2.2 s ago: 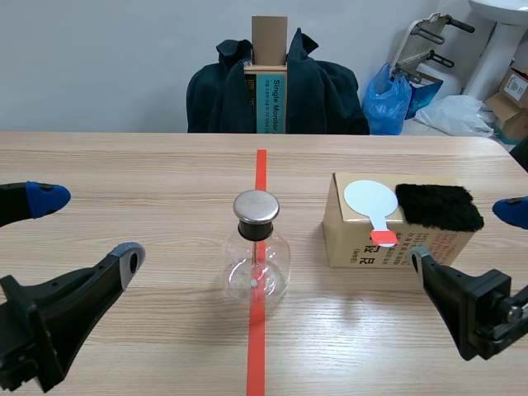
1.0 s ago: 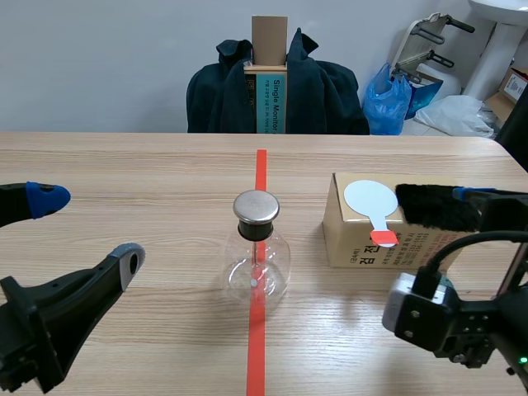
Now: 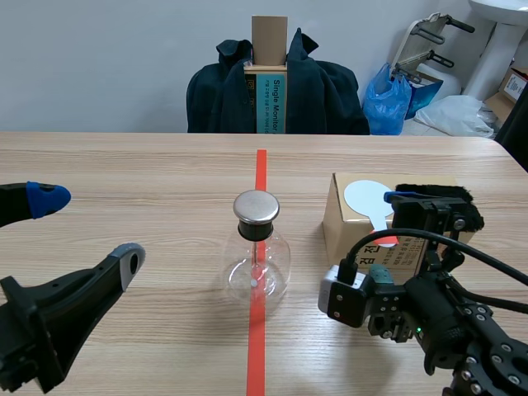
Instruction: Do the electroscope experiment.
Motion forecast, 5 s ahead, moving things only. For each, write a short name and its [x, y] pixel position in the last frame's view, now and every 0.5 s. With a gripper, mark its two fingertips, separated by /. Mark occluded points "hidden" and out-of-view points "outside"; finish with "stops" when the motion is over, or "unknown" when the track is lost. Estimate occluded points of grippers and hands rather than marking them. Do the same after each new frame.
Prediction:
white plastic paddle with red-taped handle: [373, 207] [373, 207] [386, 176] hidden hidden hidden [394, 7] [316, 140] [295, 179] [274, 188] [263, 195]
robot's left gripper: [54, 200]/[121, 242] [54, 200]/[121, 242] [54, 200]/[121, 242] [81, 228]/[126, 263] [160, 246]/[160, 246] [208, 275]/[208, 275] stops
robot's right gripper: [364, 265]/[376, 200] [367, 245]/[370, 225] [374, 216]/[374, 215] [448, 68]/[450, 67] outside outside [392, 50]/[393, 49] [327, 174]/[327, 173] [315, 215]/[315, 214] [298, 227]/[298, 226] [290, 235]/[290, 234]

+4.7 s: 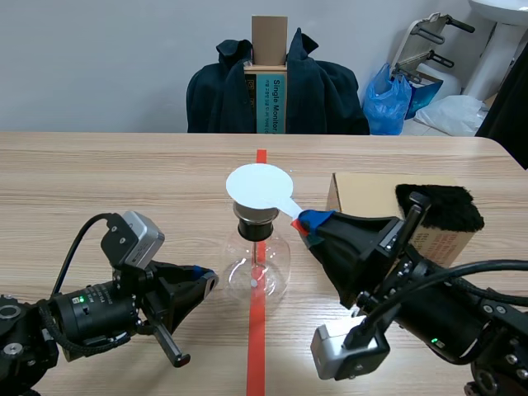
white plastic paddle with red-taped handle: [264, 193] [262, 196] [306, 177] [335, 165] [297, 184] [260, 202] [271, 197] [339, 150] [436, 63] hidden hidden
robot's left gripper: [208, 275]/[208, 275] [208, 275]/[208, 275] [208, 275]/[208, 275] [208, 275]/[208, 275] [208, 275]/[208, 275] [208, 275]/[208, 275] [208, 275]/[208, 275] [208, 275]/[208, 275] [208, 275]/[208, 275] [203, 273]/[203, 273] [123, 251]/[123, 251]
robot's right gripper: [294, 231]/[294, 230] [290, 235]/[290, 234] [332, 206]/[332, 205] [347, 198]/[348, 197] [306, 226]/[306, 225] [292, 242]/[292, 241] [295, 239]/[295, 237] [343, 200]/[343, 199] [472, 83]/[473, 82] outside outside

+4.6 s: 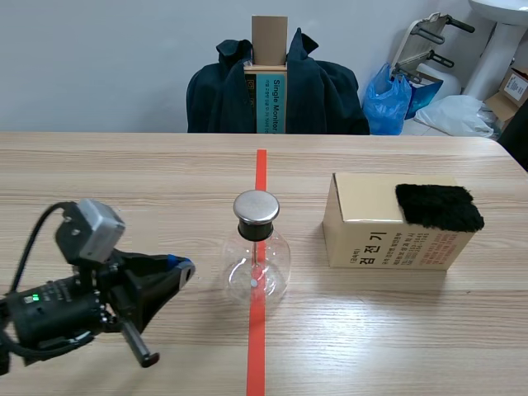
white plastic paddle with red-taped handle: hidden hidden hidden [441, 205] [433, 217] [426, 219] [451, 215] [427, 219] [457, 213] [443, 214] [440, 214]
robot's left gripper: [188, 266]/[188, 266] [112, 253]/[112, 253] [81, 209]/[136, 281] [80, 209]/[135, 280] [80, 208]/[135, 279] [78, 206]/[134, 276] stops
robot's right gripper: outside outside [501, 187]/[502, 186] [457, 238]/[458, 237] [439, 254]/[440, 253] [440, 255]/[440, 254] [454, 249]/[454, 248] [451, 258]/[451, 257] [438, 254]/[439, 253] [461, 251]/[462, 250] [445, 252]/[446, 251]

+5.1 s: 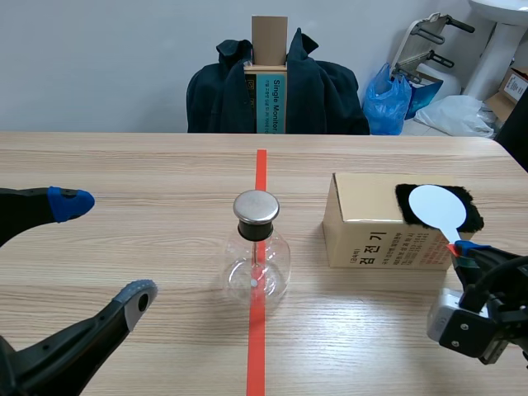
white plastic paddle with red-taped handle: [440, 215] hidden hidden hidden hidden [321, 112] [310, 167] [284, 181] [264, 191] [284, 183] [332, 165]
robot's left gripper: [77, 204]/[134, 273] [77, 204]/[134, 273] [92, 224]/[128, 269] [165, 259]/[165, 259] [198, 274]/[198, 274] [203, 271]/[203, 271] stops
robot's right gripper: [445, 252]/[446, 251] [501, 176]/[502, 174] outside outside [417, 9]/[418, 7] [330, 163]/[331, 162] [326, 200]/[326, 199] [301, 219]/[301, 217] [287, 232]/[287, 231] [303, 219]/[303, 218] [351, 193]/[352, 192]

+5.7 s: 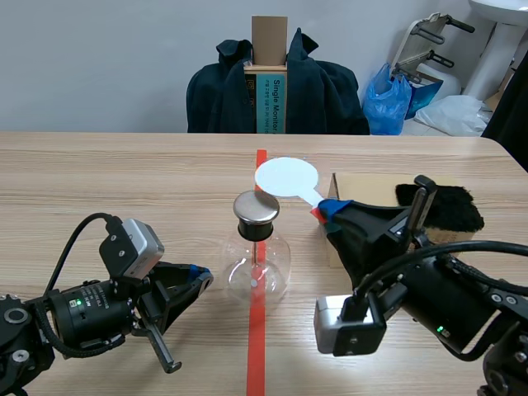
white plastic paddle with red-taped handle: [290, 184] [262, 200] [276, 191] [280, 189] [283, 186] [282, 188] [276, 193] [275, 193] [304, 178] [337, 165] [332, 170]
robot's right gripper: [311, 219]/[311, 218] [290, 239]/[290, 238] [302, 226]/[302, 224] [360, 192]/[361, 191] [336, 202]/[336, 201] [306, 224]/[306, 223] [302, 229]/[302, 228] [302, 229]/[302, 228] [303, 228]/[303, 227] [362, 191]/[362, 190] [339, 202]/[339, 201]

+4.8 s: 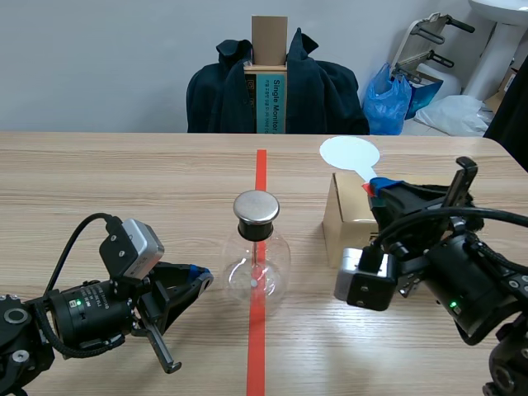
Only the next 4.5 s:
white plastic paddle with red-taped handle: [352, 160] [301, 184] [264, 200] [291, 185] [337, 165] [296, 182] [268, 199] [299, 183] [331, 168] [381, 115]
robot's right gripper: [363, 191]/[363, 190] [307, 225]/[307, 223] [292, 240]/[292, 239] [313, 219]/[313, 218] [359, 192]/[359, 191] [314, 218]/[314, 217] [291, 240]/[291, 239] [291, 240]/[291, 239] [332, 205]/[333, 204] [382, 160]/[383, 159]

